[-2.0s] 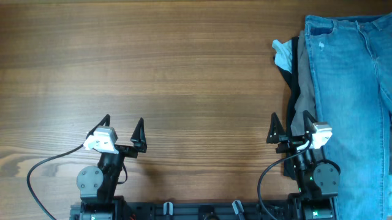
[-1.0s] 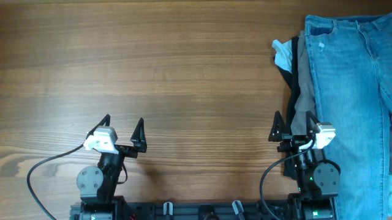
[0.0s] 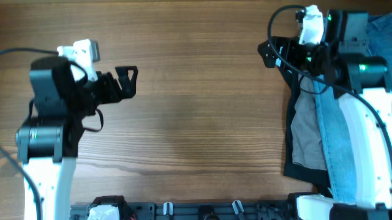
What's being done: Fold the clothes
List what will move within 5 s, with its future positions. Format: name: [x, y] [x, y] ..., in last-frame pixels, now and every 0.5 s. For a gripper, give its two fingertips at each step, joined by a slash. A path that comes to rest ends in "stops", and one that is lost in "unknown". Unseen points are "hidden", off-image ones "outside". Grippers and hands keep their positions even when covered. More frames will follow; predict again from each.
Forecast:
light blue jeans: [356, 110] [356, 110] [356, 110] [357, 110] [357, 108] [357, 110] [356, 110] [362, 108] [283, 112] [203, 134] [204, 134]
robot's left gripper: [103, 74]/[135, 69] [109, 68]/[140, 63] [111, 74]/[141, 68] [112, 76]/[140, 70] [112, 76]/[141, 70] [112, 76]/[141, 70] [112, 76]/[141, 70] [111, 71]/[138, 65] [57, 47]/[96, 39] [67, 48]/[100, 38] [126, 65]/[126, 65]
robot's right gripper: [259, 48]/[288, 49] [302, 28]/[326, 36] [312, 41]/[323, 46] [311, 55]/[312, 55] [322, 25]/[340, 32] [305, 59]/[314, 62] [318, 59]/[318, 60] [324, 43]/[325, 43] [155, 65]/[156, 64] [184, 48]/[206, 40] [241, 33]/[266, 34]

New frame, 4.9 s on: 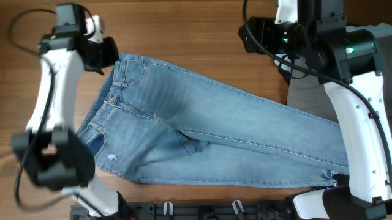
light blue jeans: [203, 134] [205, 134] [136, 122] [134, 122] [134, 120] [134, 119] [134, 119] [134, 119] [135, 114] [136, 108] [136, 108]
robot's left gripper: [117, 58]/[117, 58] [131, 69]/[131, 69] [36, 90]/[36, 90] [29, 65]/[37, 57] [46, 70]/[59, 60] [48, 77]/[64, 64] [59, 99]/[61, 97] [95, 103]/[95, 103] [114, 97]/[114, 97] [109, 78]/[113, 74] [108, 110]/[119, 101]
robot's right gripper: [240, 32]/[265, 32] [238, 35]/[263, 37] [238, 47]/[262, 49] [245, 74]/[250, 75] [237, 54]/[237, 54] [239, 24]/[251, 25] [240, 69]/[253, 71] [223, 65]/[239, 65] [225, 63]/[241, 63] [230, 60]/[247, 60] [241, 52]/[242, 52]

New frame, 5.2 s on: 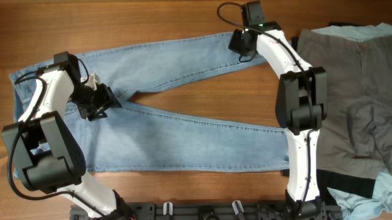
light blue jeans: [136, 108] [135, 108] [134, 106] [133, 103] [133, 100] stops
robot's left gripper: [108, 114]/[121, 106] [75, 122]/[84, 114] [53, 116]/[53, 116] [36, 110]/[42, 99] [27, 118]/[41, 92] [25, 155]/[31, 126] [19, 162]/[22, 135] [18, 166]/[22, 135] [18, 166]/[22, 135] stops
robot's right gripper: [237, 47]/[237, 47] [237, 31]/[248, 32] [247, 81]/[258, 83] [259, 135]/[260, 136] [265, 103]/[272, 106] [274, 119]/[290, 126] [280, 125]/[282, 126] [279, 123]/[292, 131] [271, 117]/[283, 125] [264, 120]/[272, 127] [273, 116]/[273, 117]

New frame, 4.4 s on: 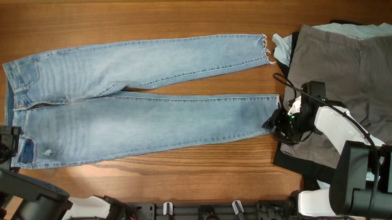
light blue jeans: [132, 97] [132, 97] [132, 97] [132, 97] [142, 98] [144, 103] [137, 107] [134, 107] [136, 104] stops
robot's left gripper: [18, 166]/[22, 135] [17, 167]/[21, 136] [29, 171]/[31, 156] [30, 165]/[31, 165] [13, 158]/[13, 158] outside [8, 141]/[9, 140] [5, 137]/[7, 130] [7, 137]/[15, 121] [10, 140]/[28, 117] [6, 142]/[26, 126]
robot's right gripper: [264, 126]/[274, 136] [271, 124]/[271, 124] [274, 109]/[274, 109] [274, 108]/[274, 109] [298, 84]/[299, 85] [316, 59]/[316, 59] [268, 35]/[268, 35] [252, 20]/[262, 24] [241, 42]/[264, 47] [242, 57]/[265, 61] [242, 57]/[265, 61]

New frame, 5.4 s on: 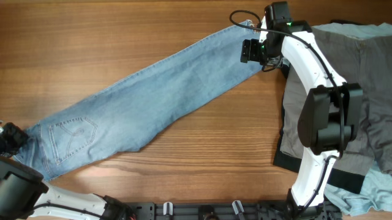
light blue jeans: [137, 104] [136, 105] [133, 108] [133, 108] [133, 108] [129, 105] [129, 105] [129, 106] [129, 106] [131, 93] [132, 81]
robot's left gripper: [25, 138]/[27, 136] [21, 142]/[22, 142] [10, 158]/[11, 155] [9, 159]/[11, 155] [9, 159]/[11, 155] [8, 158]/[9, 158] [1, 183]/[12, 150] [28, 151]/[39, 120] [69, 152]/[69, 152] [50, 135]/[50, 135] [48, 108]/[56, 96]
robot's right gripper: [242, 58]/[265, 62] [242, 58]/[265, 62] [245, 33]/[267, 36] [247, 34]/[264, 34] [251, 41]/[251, 41] [244, 15]/[244, 15] [230, 19]/[251, 20] [249, 43]/[269, 50] [250, 50]/[270, 58] [250, 48]/[270, 58] [248, 44]/[271, 52]

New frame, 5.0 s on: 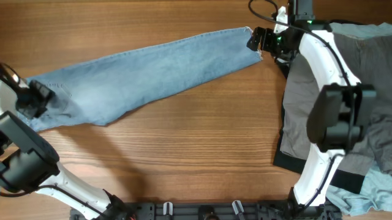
light blue jeans: [132, 81] [130, 82] [129, 83] [153, 76] [177, 68] [188, 66] [190, 66] [192, 67] [192, 67] [191, 66] [186, 66]
robot's left gripper: [48, 108]/[56, 96] [50, 94]/[60, 81] [51, 95]/[63, 83] [52, 96]/[64, 84] [52, 97]/[64, 84] [52, 97]/[65, 83] [88, 72]/[90, 71] [128, 72]/[136, 69] [138, 77]/[151, 73] [150, 72]/[150, 72] [125, 53]/[125, 53]
robot's right gripper: [248, 44]/[271, 52] [239, 47]/[256, 51] [246, 49]/[246, 49] outside [168, 30]/[168, 30] [135, 54]/[148, 49] [205, 31]/[225, 35] [231, 49]/[248, 51] [232, 55]/[253, 57] stops

